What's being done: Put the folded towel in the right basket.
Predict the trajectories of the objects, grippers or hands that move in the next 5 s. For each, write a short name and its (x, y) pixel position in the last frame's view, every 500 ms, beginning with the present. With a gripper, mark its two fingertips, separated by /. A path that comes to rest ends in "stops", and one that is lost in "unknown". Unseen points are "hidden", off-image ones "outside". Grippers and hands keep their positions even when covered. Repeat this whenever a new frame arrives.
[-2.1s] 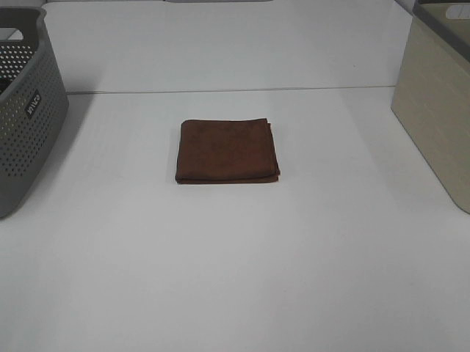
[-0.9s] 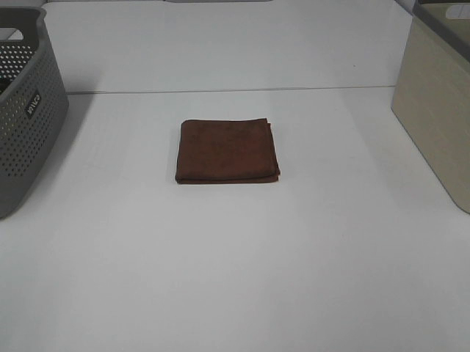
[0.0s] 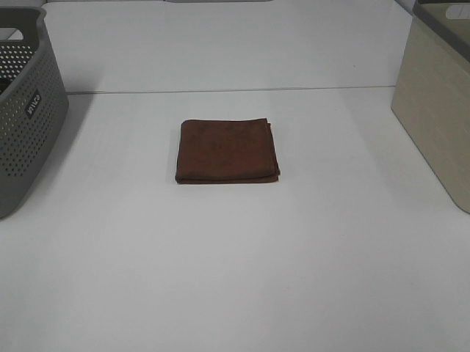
black robot gripper: outside outside outside outside outside outside outside outside (289, 94)/(328, 97) (266, 129)/(300, 138) (252, 136)/(281, 149)

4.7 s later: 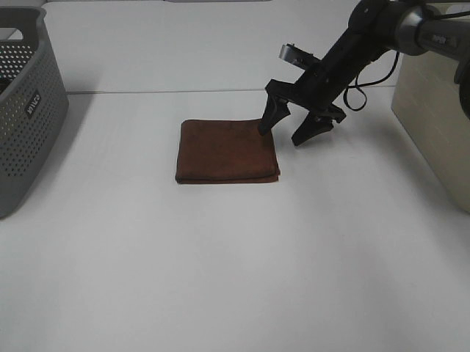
folded brown towel: (227, 151) (227, 151) (227, 151) (258, 95) (338, 45) (449, 18) hidden hidden hidden hidden hidden
black robot gripper: (261, 134)/(295, 144) (247, 138)/(274, 152) (253, 145)/(262, 149) (269, 78)/(273, 80) outside outside outside outside (455, 8)/(469, 7) outside outside

